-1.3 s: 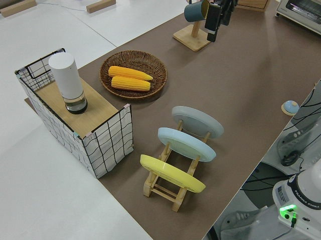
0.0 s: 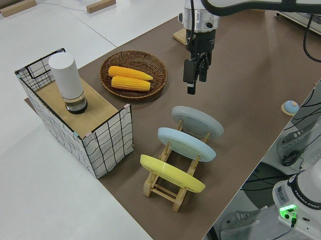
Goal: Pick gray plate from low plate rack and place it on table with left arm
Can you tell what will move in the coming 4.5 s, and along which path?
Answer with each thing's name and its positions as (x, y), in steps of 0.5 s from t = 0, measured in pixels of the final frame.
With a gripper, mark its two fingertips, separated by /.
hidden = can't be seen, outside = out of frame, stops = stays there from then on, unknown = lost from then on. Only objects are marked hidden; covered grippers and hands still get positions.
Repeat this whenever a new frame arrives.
gray plate: (198, 122) (198, 123) (198, 123) (199, 119) (202, 106) (210, 89) (216, 82) (215, 91) (215, 100) (215, 104)
black robot gripper: (191, 94)/(203, 82) (191, 104)/(199, 94) (191, 113)/(195, 106) (192, 115)/(194, 110) (195, 102)/(197, 97) (203, 88)/(205, 84) (209, 84)/(211, 80) (209, 94)/(209, 90) (210, 105)/(207, 100) (206, 99)/(206, 92)

